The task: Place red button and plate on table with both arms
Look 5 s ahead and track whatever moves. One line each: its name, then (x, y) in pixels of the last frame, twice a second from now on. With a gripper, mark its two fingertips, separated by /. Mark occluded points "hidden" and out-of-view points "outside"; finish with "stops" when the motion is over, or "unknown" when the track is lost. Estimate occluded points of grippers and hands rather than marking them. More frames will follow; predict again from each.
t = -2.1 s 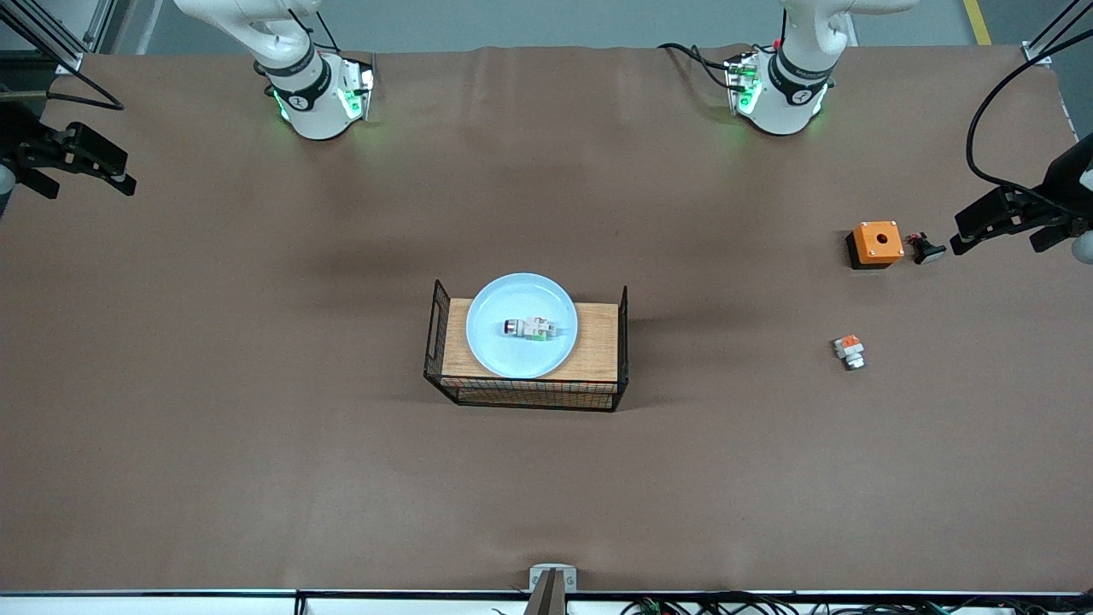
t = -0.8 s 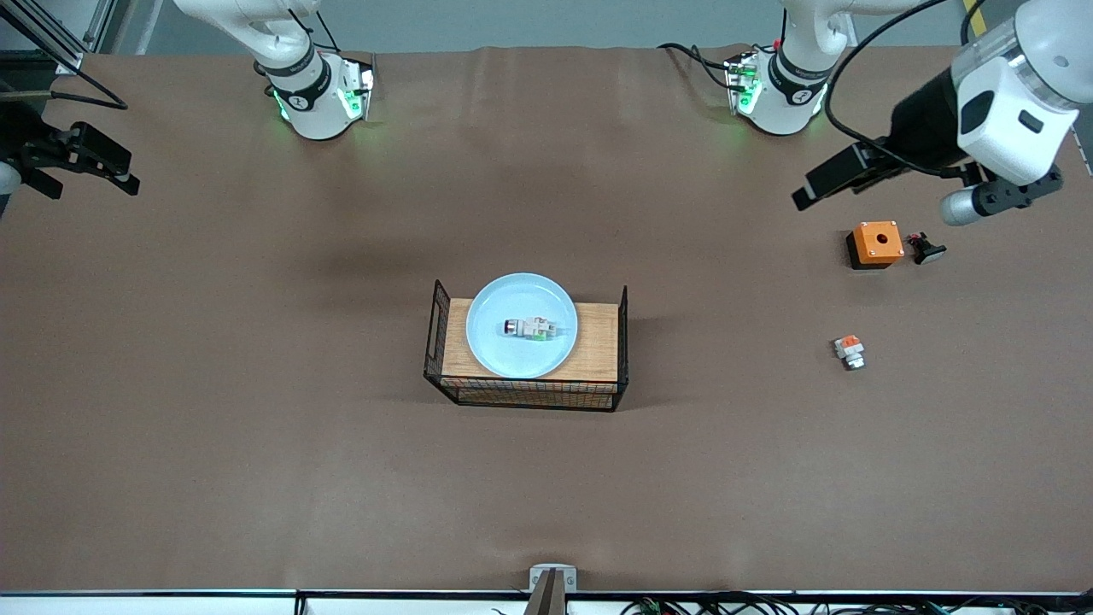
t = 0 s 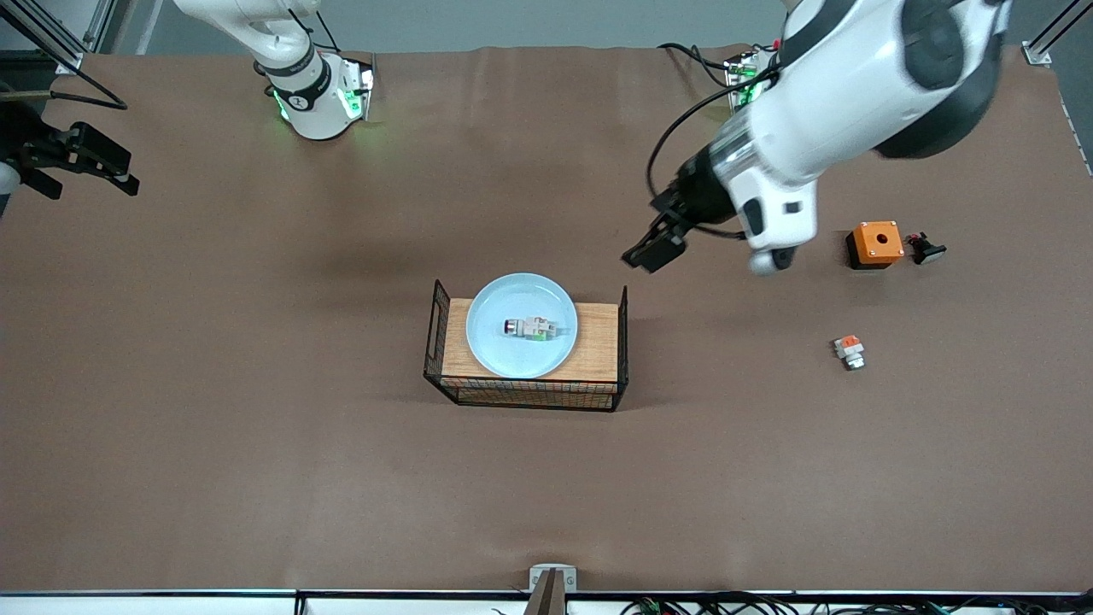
push button with grey-green body: (529, 328) (529, 328) (529, 328) (529, 328) (529, 328) (529, 328) (529, 328) (529, 330) (530, 325) (531, 313) (545, 300)
robot's left gripper: (627, 261)/(652, 211) (573, 297)/(588, 245) (564, 333)/(566, 279) (554, 352)/(551, 300) (538, 357)/(535, 307) (531, 353)/(529, 305) (530, 351)/(529, 308) (529, 342)/(529, 321) (528, 341)/(528, 323) (525, 337)/(524, 318) (538, 309)/(540, 290)
robot's right gripper: (63, 193)/(134, 189) (55, 192)/(127, 189) (79, 219)/(147, 217) (98, 261)/(158, 265) (196, 232)/(242, 267) (314, 208)/(349, 254) (367, 202)/(396, 250) (386, 198)/(412, 247) (416, 196)/(440, 245) (440, 201)/(462, 250) (475, 214)/(494, 262)

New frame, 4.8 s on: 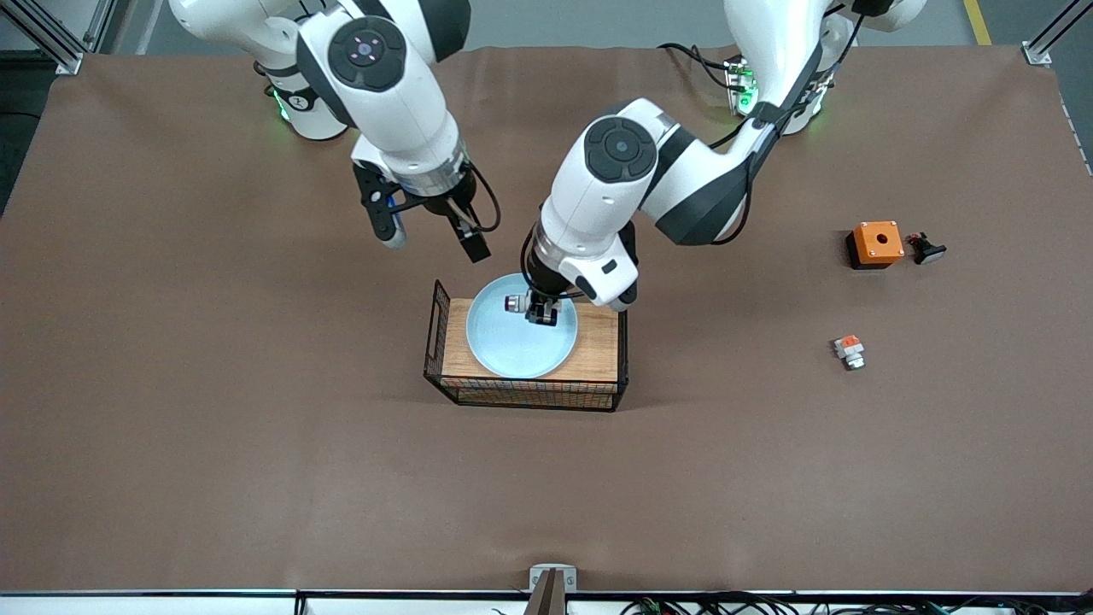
light blue plate: (523, 325) (523, 325) (523, 325) (523, 325) (523, 325) (523, 325) (523, 325) (527, 326) (543, 331) (537, 319) (528, 276)
push button with grey-green body: (531, 306) (566, 290) (636, 267) (711, 254) (762, 268) (773, 291) (772, 316) (772, 333) stops
robot's left gripper: (531, 317)/(532, 298) (557, 302)/(561, 283) (630, 279)/(640, 261) (703, 258)/(718, 246) (761, 264)/(779, 260) (757, 306)/(774, 303) (762, 323)/(779, 322) (766, 332)/(782, 332) (763, 338)/(779, 338) (755, 343)/(794, 343) (776, 334)/(824, 333)
robot's right gripper: (461, 206)/(482, 254) (483, 229)/(500, 277) (503, 241)/(517, 287) (518, 242)/(530, 286) (519, 250)/(530, 293) (517, 253)/(528, 297) (519, 257)/(528, 297) (523, 273)/(527, 290) (530, 285)/(530, 286) (524, 273)/(524, 275) (520, 217)/(520, 219)

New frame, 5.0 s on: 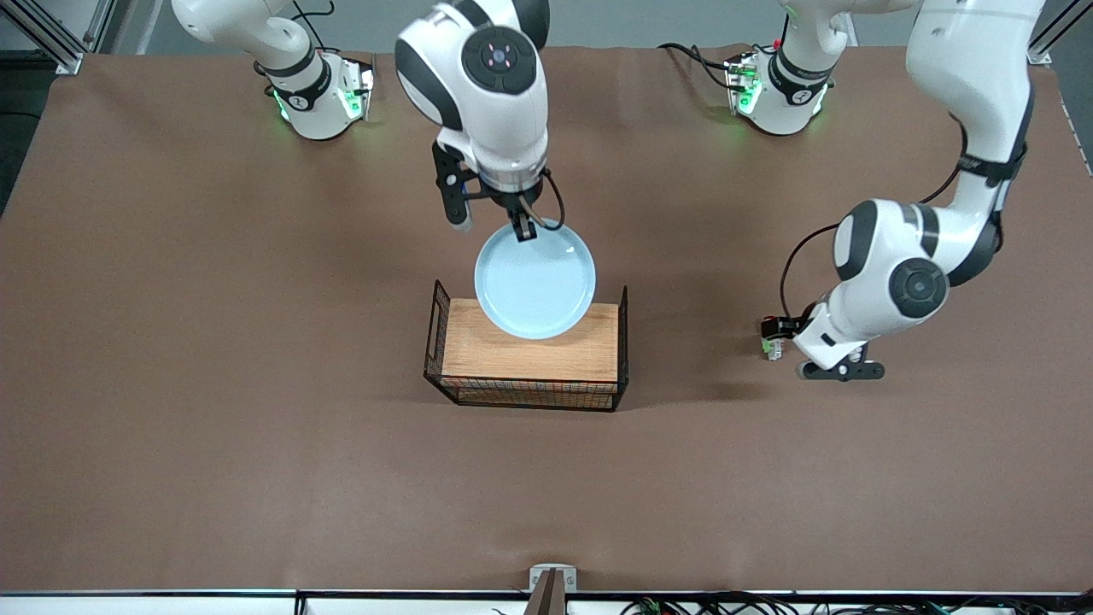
light blue plate: (535, 278) (456, 255) (311, 300) (237, 342) (235, 350) (247, 350) (258, 350) stops
robot's left gripper: (773, 335)/(820, 335) (838, 309)/(892, 307) (909, 279)/(975, 273) (947, 251)/(1019, 242) (959, 245)/(1031, 234) (972, 244)/(1043, 232) (970, 245)/(1041, 237) (966, 240)/(1038, 234) (955, 237)/(1028, 233) stops
robot's right gripper: (520, 223)/(520, 224) (446, 190)/(448, 191) (248, 276)/(249, 277) (174, 344)/(175, 344) (197, 346)/(198, 346) (203, 369)/(221, 363) (179, 388)/(220, 370) (163, 340)/(212, 334) (127, 282)/(188, 283) (92, 253)/(158, 252) (61, 233)/(132, 232)

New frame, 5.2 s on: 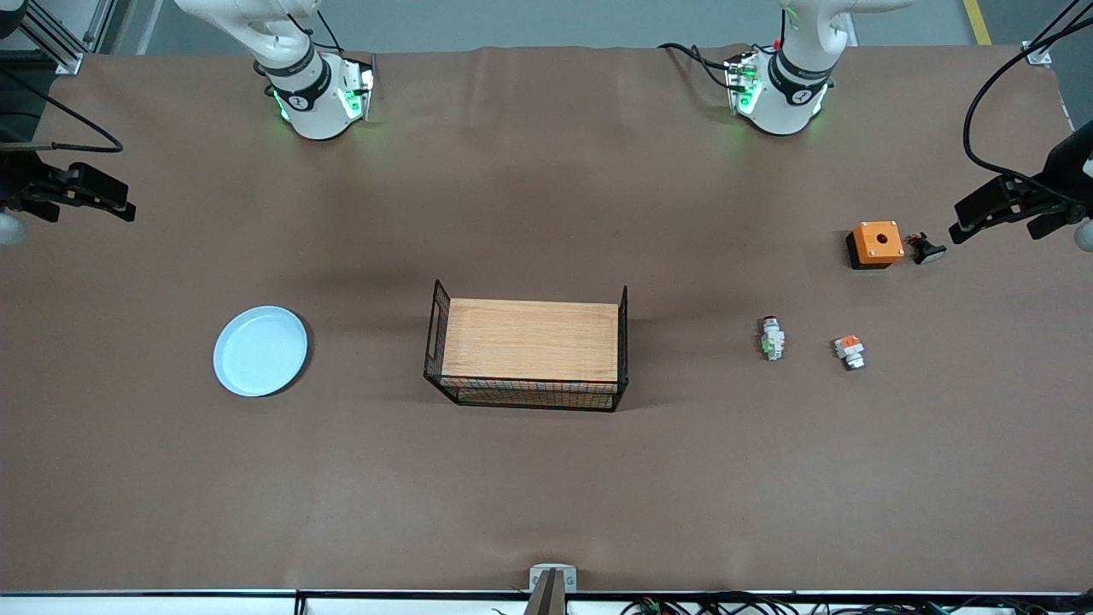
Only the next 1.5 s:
robot's right gripper: (59, 214)/(130, 213) (54, 186)/(126, 187) (63, 192)/(134, 193) (57, 198)/(129, 198)

